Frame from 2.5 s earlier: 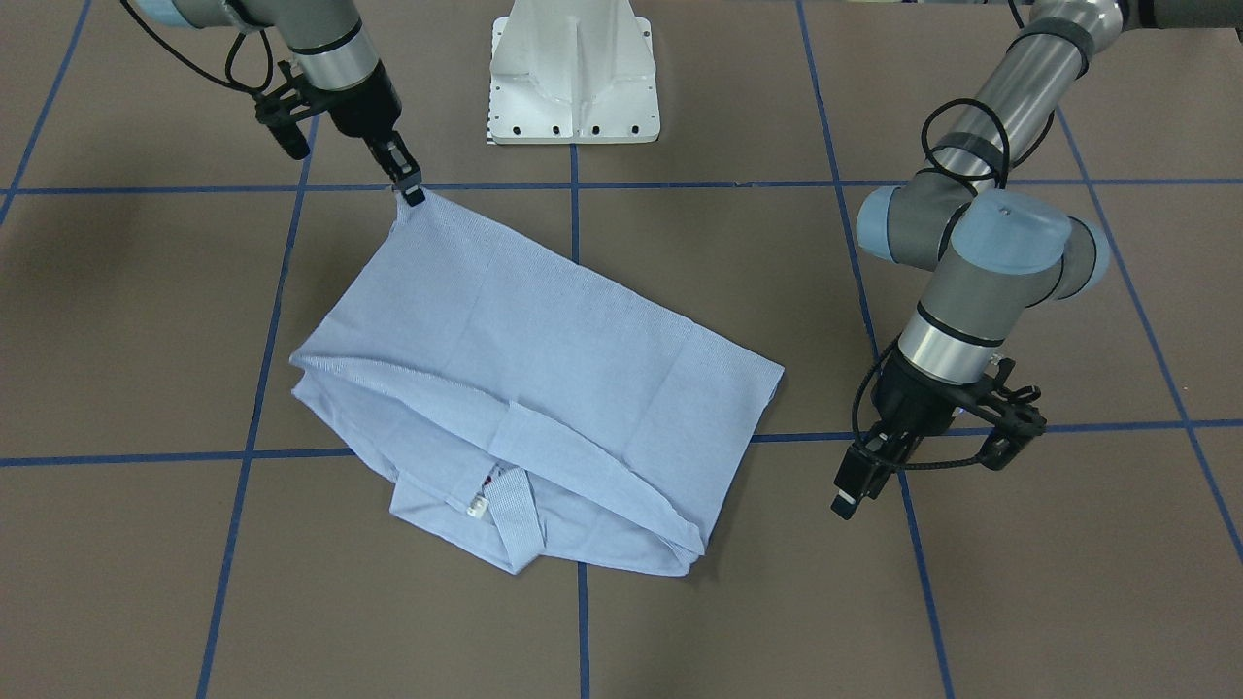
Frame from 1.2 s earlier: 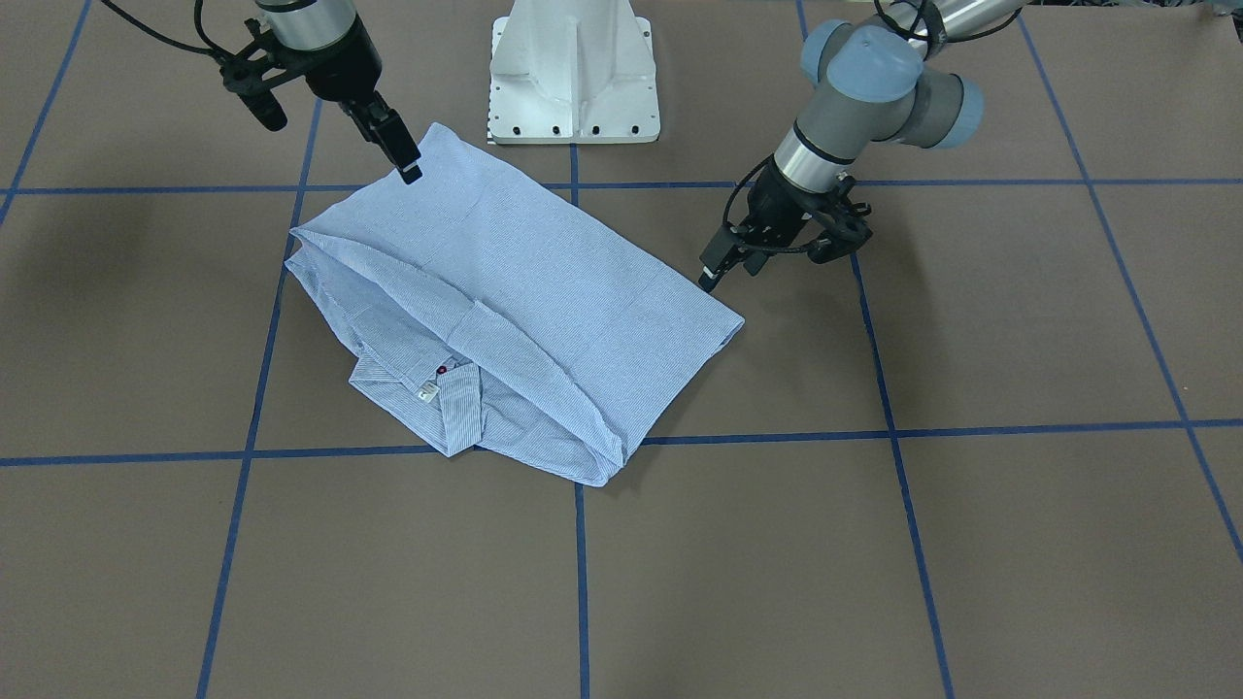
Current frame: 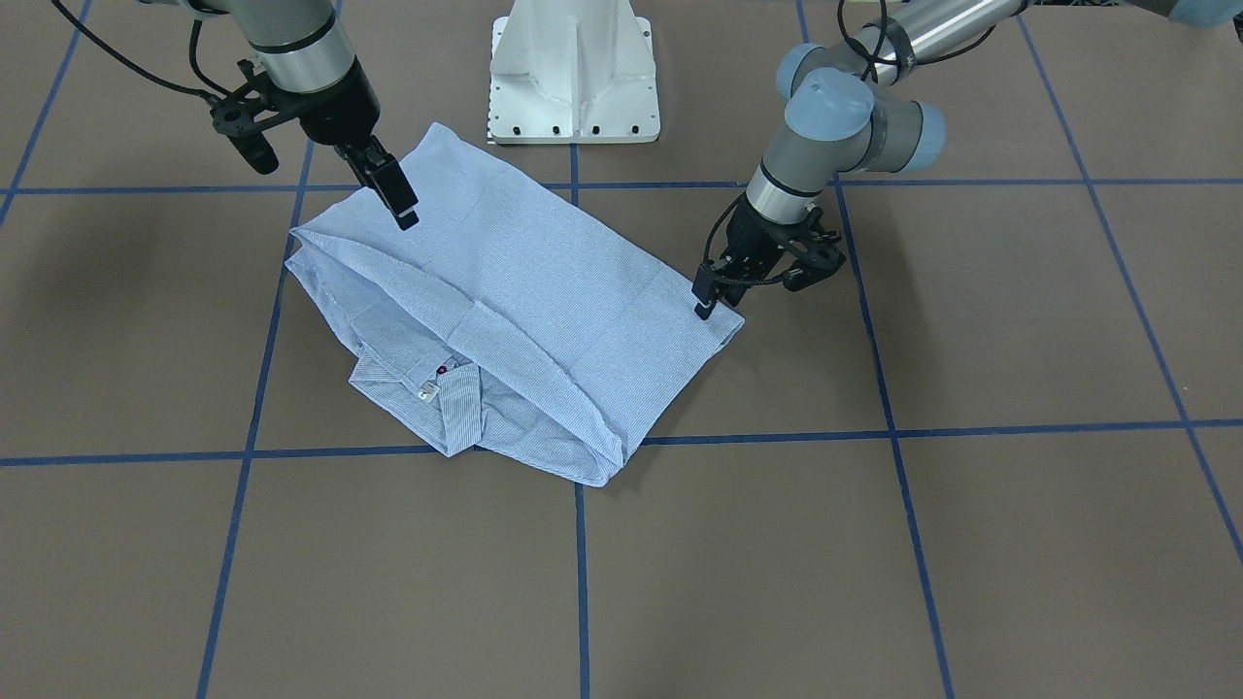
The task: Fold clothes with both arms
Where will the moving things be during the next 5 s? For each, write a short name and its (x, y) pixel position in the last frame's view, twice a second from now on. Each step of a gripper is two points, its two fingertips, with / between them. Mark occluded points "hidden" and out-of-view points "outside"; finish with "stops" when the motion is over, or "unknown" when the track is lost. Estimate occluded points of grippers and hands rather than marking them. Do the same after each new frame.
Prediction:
light blue striped shirt: (507, 315) (536, 341) (566, 367) (593, 391) (599, 399) stops
robot's left gripper: (729, 304)/(700, 316) (717, 315)/(715, 316) (749, 359)/(749, 359) (767, 514)/(766, 515) (783, 540)/(752, 553) (848, 439)/(814, 445) (879, 405)/(846, 410) (883, 403)/(850, 408) (883, 403)/(850, 408) stops
robot's right gripper: (410, 225)/(373, 185) (411, 221)/(374, 181) (410, 221)/(374, 180) (417, 222)/(380, 182) (459, 228)/(418, 192) (520, 211)/(459, 197) (529, 228)/(464, 235) (536, 245)/(474, 257) (523, 254)/(463, 268) (465, 264)/(402, 279) (440, 259)/(376, 274)

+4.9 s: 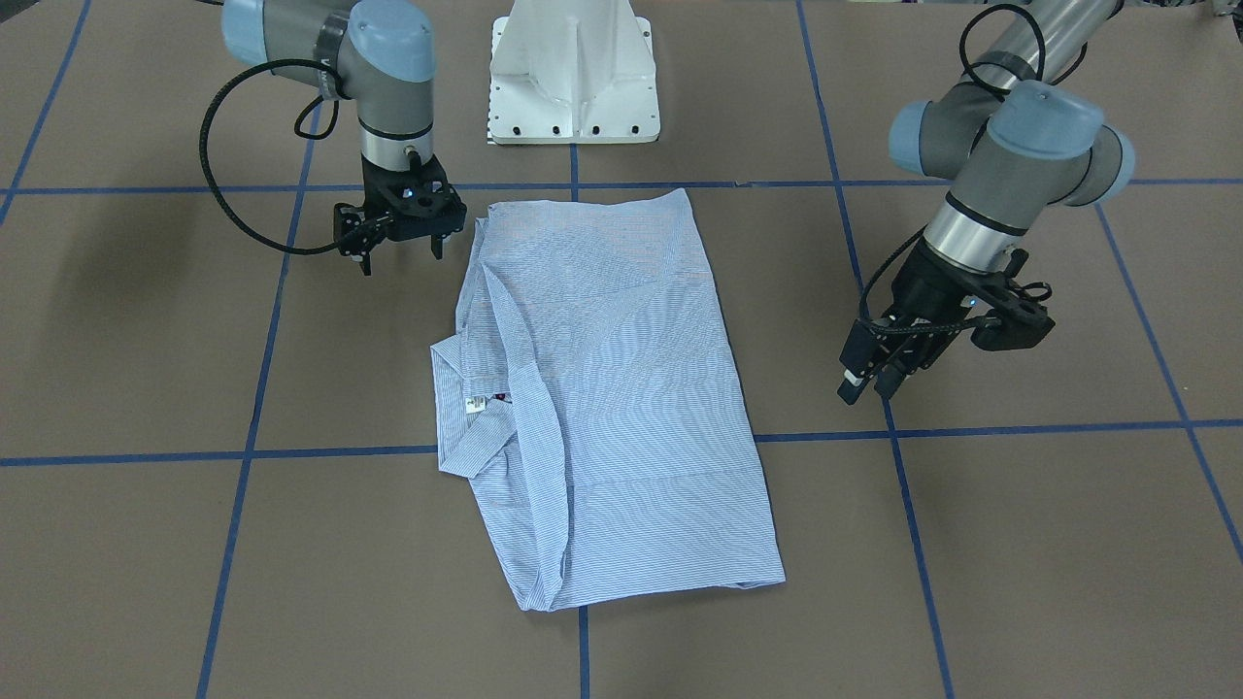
robot's left gripper: (880, 396)/(845, 400) (891, 371)/(857, 374) (899, 362)/(865, 364) (898, 361)/(864, 363) stops
robot's right gripper: (435, 257)/(370, 272) (494, 280)/(431, 295) (518, 298)/(456, 313) (501, 307)/(439, 321) (438, 329)/(371, 345) (448, 311)/(376, 318) (512, 269)/(456, 250) (511, 257)/(480, 225) (506, 248)/(479, 215) (504, 243)/(479, 214) (498, 227)/(494, 222)

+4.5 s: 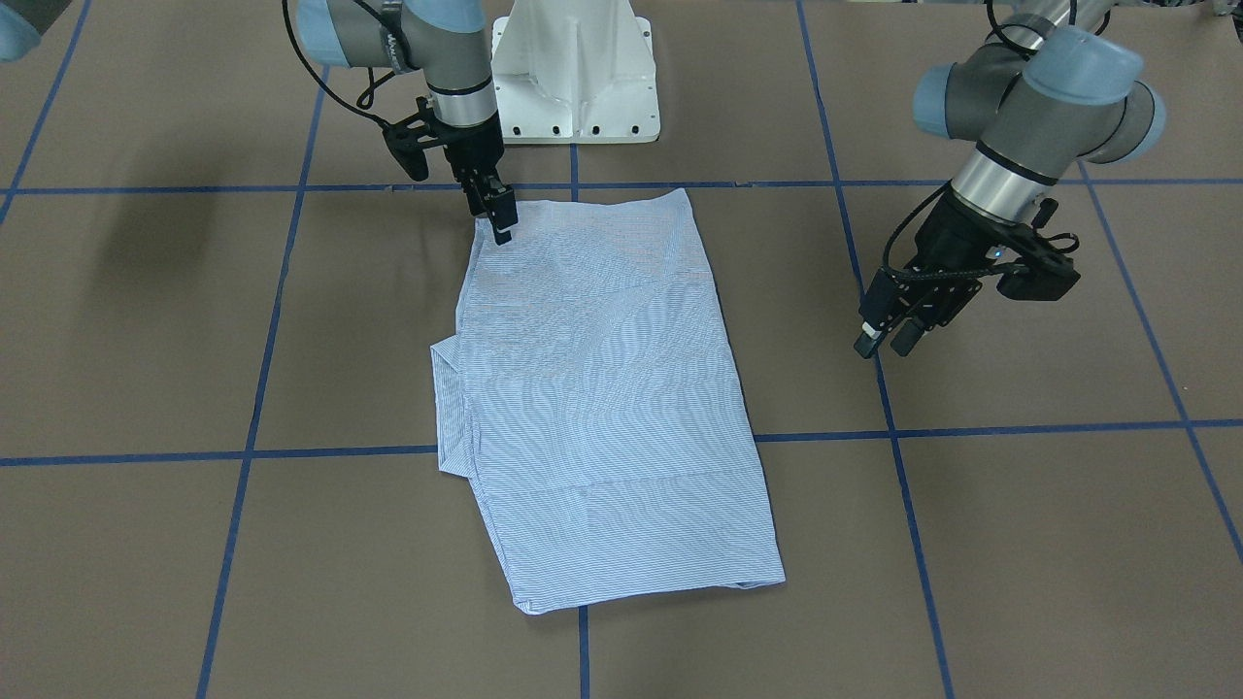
light blue striped shirt: (604, 406) (602, 401) (599, 396) (596, 388) stops
robot's left gripper: (896, 353)/(862, 355) (895, 353)/(861, 355) (889, 350)/(856, 353) (790, 277)/(764, 283) (722, 206)/(698, 214) (704, 195)/(680, 204) (693, 190)/(674, 197) (690, 191)/(674, 198) (678, 194)/(678, 194) (671, 162)/(670, 162) (691, 196)/(691, 196)
robot's right gripper: (504, 242)/(479, 214) (498, 227)/(494, 222) (497, 207)/(497, 206) (498, 193)/(497, 192) (498, 192)/(497, 191) (498, 192)/(498, 191) (499, 191)/(499, 191) (500, 190)/(499, 189) (500, 188)/(499, 187) (504, 177)/(503, 176) (480, 213)/(480, 213)

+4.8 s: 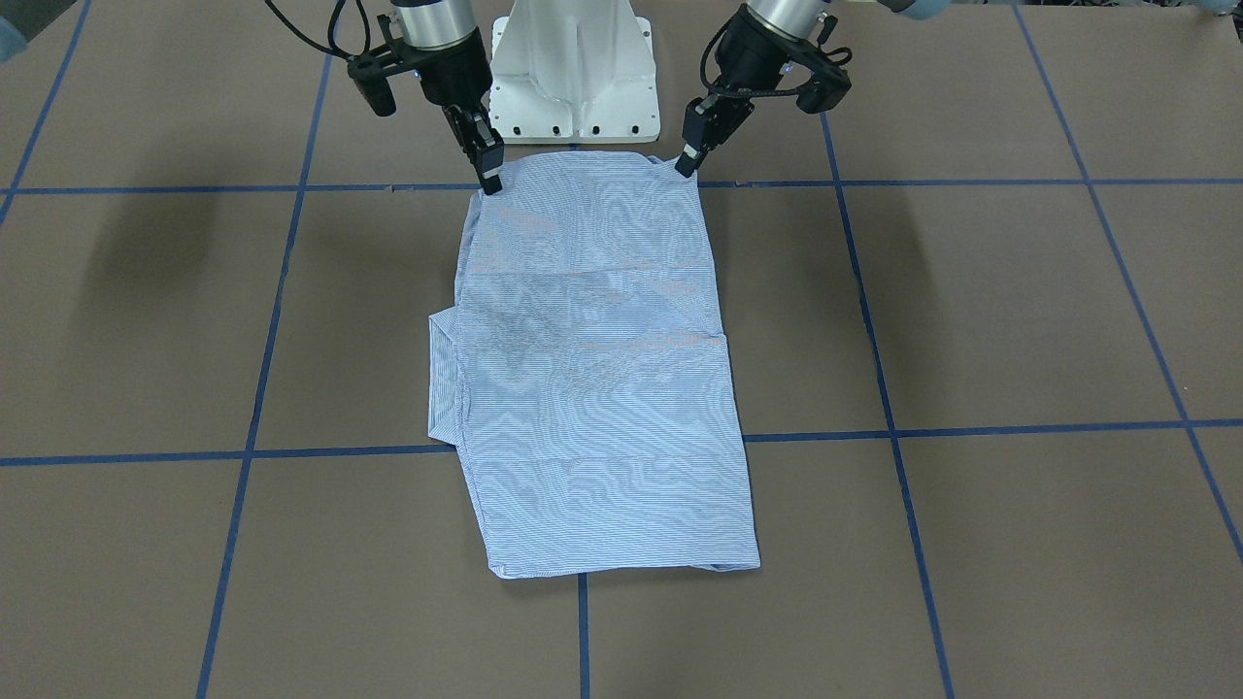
light blue striped shirt: (594, 375) (596, 402) (598, 430) (601, 452) (603, 470) (600, 479) stops
robot's left gripper: (683, 175)/(682, 176) (705, 246)/(704, 246) (727, 329)/(727, 329) (737, 425)/(736, 425) (737, 493)/(736, 494) (761, 548)/(738, 568) (800, 567)/(771, 589) (900, 513)/(863, 520) (1084, 430)/(1031, 420) outside/(1202, 307) outside/(1238, 247)
robot's right gripper: (494, 192)/(494, 191) (469, 259)/(468, 258) (475, 365)/(474, 365) (488, 447)/(488, 446) (497, 489)/(497, 488) (498, 565)/(484, 546) (468, 620)/(419, 564) (352, 572)/(282, 533) (127, 487)/(36, 475) outside outside

